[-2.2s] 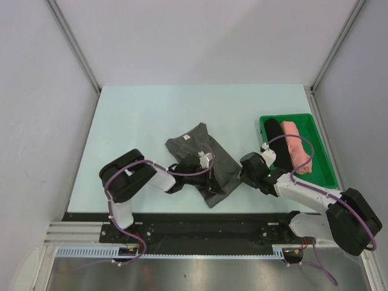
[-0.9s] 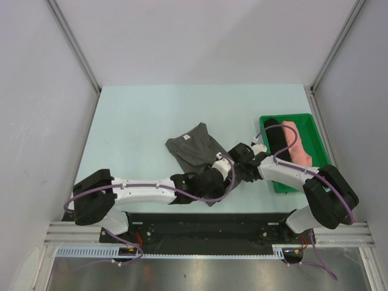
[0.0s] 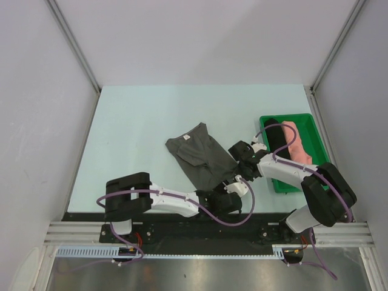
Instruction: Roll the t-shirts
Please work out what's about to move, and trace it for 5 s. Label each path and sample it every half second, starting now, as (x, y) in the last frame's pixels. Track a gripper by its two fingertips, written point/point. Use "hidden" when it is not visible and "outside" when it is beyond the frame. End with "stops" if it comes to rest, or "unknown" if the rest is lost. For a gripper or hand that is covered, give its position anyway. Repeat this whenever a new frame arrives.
robot's left gripper: (219, 190)/(225, 197) (221, 191)/(221, 191) (225, 197)/(225, 197) (224, 196)/(224, 196) (222, 194)/(222, 194) (221, 194)/(221, 194) (220, 193)/(221, 193) (209, 185)/(216, 187) (206, 179)/(218, 187) (215, 189)/(225, 201) (219, 192)/(226, 200)
robot's right gripper: (241, 176)/(242, 176) (237, 170)/(250, 176) (247, 172)/(259, 179) (244, 177)/(251, 181) (238, 176)/(245, 180) (232, 177)/(242, 181) (233, 180)/(240, 183) (235, 180)/(235, 180) stops

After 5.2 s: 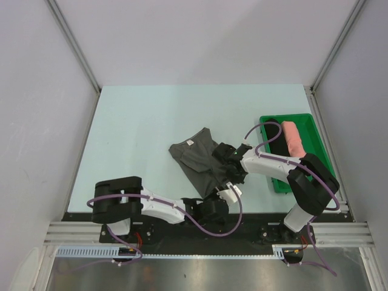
robot's left gripper: (220, 194)/(222, 197) (220, 194)/(220, 194) (217, 196)/(217, 196) (215, 195)/(215, 195) (215, 195)/(215, 195) (210, 191)/(215, 193) (217, 186)/(227, 195) (222, 187)/(231, 199) (227, 192)/(227, 192) (224, 193)/(224, 193) (224, 193)/(224, 193)
robot's right gripper: (235, 180)/(236, 180) (230, 168)/(248, 177) (239, 175)/(254, 185) (233, 173)/(245, 181) (239, 177)/(239, 177) (244, 177)/(244, 177) (244, 179)/(244, 179) (244, 179)/(244, 179) (241, 176)/(248, 180) (241, 160)/(257, 173) (242, 177)/(256, 185)

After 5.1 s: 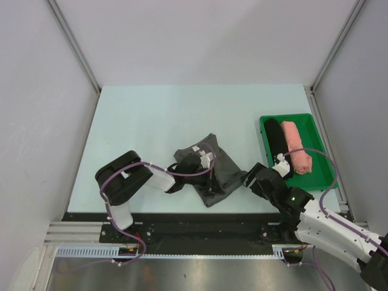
dark grey t-shirt: (211, 170) (211, 170) (211, 170) (211, 170) (210, 169) (210, 169) (210, 169) (210, 169) (217, 175) (220, 178) (219, 178)
robot's left gripper: (224, 193)/(224, 193) (223, 191)/(223, 191) (222, 191)/(222, 191) (218, 189)/(222, 189) (212, 185)/(218, 186) (212, 179)/(222, 186) (216, 187)/(224, 198) (218, 188)/(220, 191) (229, 198)/(229, 198) (226, 199)/(226, 199) (223, 198)/(223, 198)
robot's right gripper: (242, 178)/(255, 186) (240, 180)/(249, 185) (237, 181)/(246, 186) (234, 177)/(243, 183) (233, 176)/(241, 180) (232, 176)/(240, 180) (231, 176)/(239, 180) (228, 173)/(241, 180) (239, 158)/(256, 169) (242, 178)/(258, 188) (241, 181)/(251, 188)

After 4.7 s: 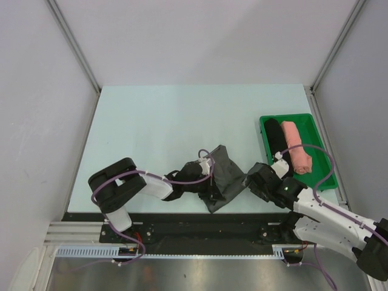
robot's left gripper: (224, 198)/(224, 198) (223, 197)/(223, 197) (219, 196)/(222, 196) (206, 188)/(214, 190) (214, 190)/(224, 199) (220, 193)/(230, 204) (223, 193)/(224, 194) (221, 194)/(221, 194) (221, 201)/(221, 201) (219, 200)/(219, 200) (218, 199)/(219, 199)
robot's right gripper: (244, 181)/(257, 190) (240, 181)/(248, 186) (243, 182)/(244, 183) (242, 180)/(242, 180) (242, 180)/(242, 180) (242, 180)/(242, 181) (239, 177)/(245, 182) (237, 164)/(254, 177) (235, 182)/(251, 191) (236, 181)/(244, 186) (236, 182)/(241, 185)

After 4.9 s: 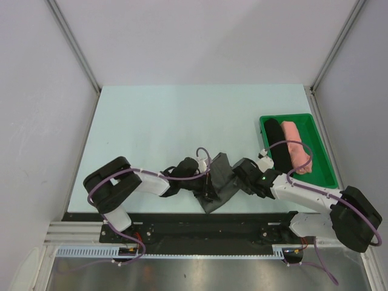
robot's left gripper: (219, 199)/(219, 199) (212, 196)/(216, 197) (205, 190)/(212, 193) (214, 191)/(224, 199) (216, 193)/(225, 204) (216, 193)/(223, 202) (218, 193)/(219, 195) (216, 194)/(218, 194) (216, 193)/(217, 193) (216, 193)/(217, 193) (212, 193)/(217, 193)
robot's right gripper: (237, 182)/(242, 185) (236, 181)/(239, 183) (237, 183)/(239, 184) (236, 183)/(238, 184) (236, 183)/(238, 184) (233, 181)/(241, 186) (230, 166)/(247, 179) (230, 170)/(248, 180) (231, 179)/(240, 184) stops

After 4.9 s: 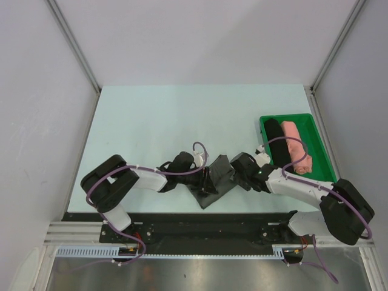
robot's left gripper: (214, 193)/(218, 193) (204, 187)/(213, 189) (210, 187)/(222, 196) (211, 189)/(222, 200) (212, 190)/(220, 198) (210, 189)/(214, 192) (212, 195)/(215, 195) (213, 195)/(215, 195) (212, 196)/(215, 195) (210, 195)/(216, 194) (200, 187)/(209, 189)
robot's right gripper: (233, 177)/(240, 182) (232, 177)/(238, 182) (231, 177)/(237, 181) (231, 177)/(237, 181) (231, 176)/(238, 181) (229, 165)/(243, 174) (230, 175)/(238, 179) (230, 179)/(235, 181) (228, 172)/(232, 174) (228, 172)/(230, 174) (226, 171)/(228, 172)

